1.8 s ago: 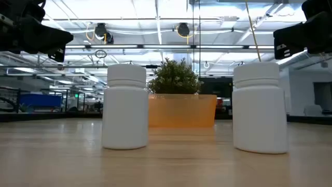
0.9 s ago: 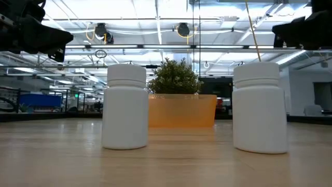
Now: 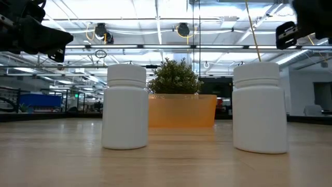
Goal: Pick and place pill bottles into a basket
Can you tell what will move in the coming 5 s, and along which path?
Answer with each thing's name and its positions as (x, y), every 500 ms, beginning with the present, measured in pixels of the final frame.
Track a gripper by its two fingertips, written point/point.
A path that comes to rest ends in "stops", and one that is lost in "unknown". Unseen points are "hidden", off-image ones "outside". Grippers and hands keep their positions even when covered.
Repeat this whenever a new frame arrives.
robot's right gripper: (289, 25)/(289, 25) (282, 30)/(282, 30) (279, 29)/(279, 29) (272, 7)/(264, 16) outside/(321, 83) outside outside outside outside outside (257, 49)/(246, 55)

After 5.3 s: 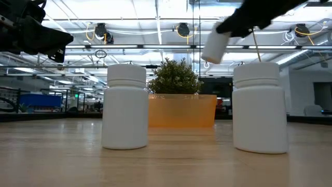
white pill bottle: (216, 43) (188, 70) (184, 101) (183, 106) (187, 110) stops
robot's left gripper: (73, 39)/(70, 37) (73, 39)/(70, 37) (73, 39)/(70, 37) (73, 39)/(70, 37) (73, 39)/(70, 37) (73, 39)/(70, 37) (73, 39)/(70, 37) (73, 39)/(70, 37) (73, 39)/(70, 37) (75, 36)/(73, 34) (84, 36)/(83, 33)
robot's right gripper: (213, 33)/(211, 39) (184, 65)/(186, 68) (180, 94)/(183, 94) (179, 99)/(182, 100) (183, 105)/(186, 105) (180, 103)/(184, 103) (179, 81)/(182, 82) (223, 18)/(213, 32) outside outside outside

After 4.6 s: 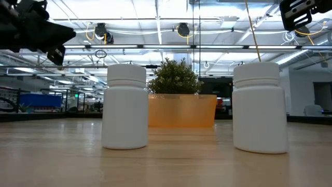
white pill bottle: (125, 107) (125, 107) (125, 107) (125, 107) (125, 107) (125, 107) (130, 103) (139, 97) (146, 93) (151, 93) (155, 93)
robot's left gripper: (76, 34)/(74, 31) (84, 36)/(83, 33) (85, 18)/(85, 18) outside (142, 58)/(139, 21) (137, 97)/(134, 76) (138, 91)/(136, 73) (140, 88)/(138, 77) (167, 64)/(170, 57) (165, 58)/(169, 54) (164, 77)/(168, 73)
robot's right gripper: outside outside outside outside outside outside (303, 2)/(302, 2) (303, 2)/(302, 3) (302, 3)/(302, 3) (302, 8)/(301, 9) (302, 9)/(301, 10)

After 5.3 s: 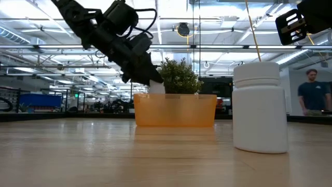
white pill bottle: (189, 110) (189, 110) (187, 110) (187, 110) (191, 110) (193, 110) (196, 110) stops
white pill bottle: (157, 93) (160, 108) (164, 108) (167, 109) (175, 110) (177, 110) (181, 110) stops
robot's left gripper: (158, 87)/(162, 83) (155, 100)/(158, 98) (161, 96)/(163, 94) (160, 104)/(164, 103) (168, 106)/(172, 109) (167, 106)/(171, 109) (170, 114)/(173, 116) (171, 111)/(173, 113) (173, 73)/(177, 70) (168, 43)/(169, 35) (155, 15)/(151, 1)
robot's right gripper: (302, 10)/(301, 10) (294, 14)/(294, 14) (292, 20)/(292, 21) (286, 23)/(285, 24) (290, 28)/(289, 28) (290, 20)/(289, 21) (289, 20)/(289, 20) (289, 21)/(288, 22) (289, 19)/(289, 19) (250, 47)/(247, 48) (202, 50)/(199, 46)

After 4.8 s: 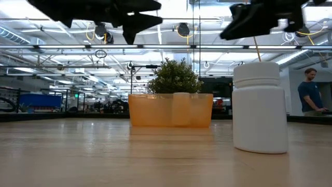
white pill bottle: (197, 110) (197, 110) (197, 110) (197, 110) (198, 110) (203, 110) (206, 110) stops
white pill bottle: (182, 109) (182, 109) (182, 109) (182, 109) (183, 109) (188, 109) (191, 109) stops
orange plastic basket: (171, 110) (171, 110) (171, 110) (171, 110) (172, 110) (177, 110) (181, 110) stops
robot's left gripper: (162, 20)/(160, 7) (150, 20)/(144, 5) (141, 21)/(132, 4) (140, 22)/(132, 5) (139, 25)/(131, 9) (139, 28)/(130, 13) (141, 31)/(135, 17) (128, 19)/(125, 9) outside stops
robot's right gripper: (223, 42)/(219, 41) (183, 62)/(179, 57) (204, 90)/(195, 87) (185, 84)/(177, 80) (204, 98)/(195, 95) (208, 109)/(198, 106) (200, 98)/(192, 94) (203, 92)/(195, 89) (198, 81)/(191, 78) (199, 77)/(191, 75) (215, 84)/(202, 81)

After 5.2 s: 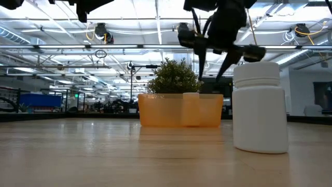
white pill bottle: (206, 110) (211, 110) (216, 110) (220, 110) (223, 110) stops
white pill bottle: (191, 109) (196, 109) (200, 109) (204, 109) (207, 109) (210, 110) (186, 109) (177, 109) stops
orange plastic basket: (181, 110) (186, 110) (192, 110) (198, 110) (202, 110) (205, 111) stops
robot's right gripper: (214, 87)/(201, 83) (212, 92)/(200, 89) (210, 95)/(199, 92) (218, 105)/(203, 100) (226, 113)/(207, 109) (220, 117)/(201, 112) (207, 113)/(192, 108) (196, 113)/(185, 108) (183, 113)/(178, 109) (189, 117)/(185, 114) (189, 114)/(187, 113)

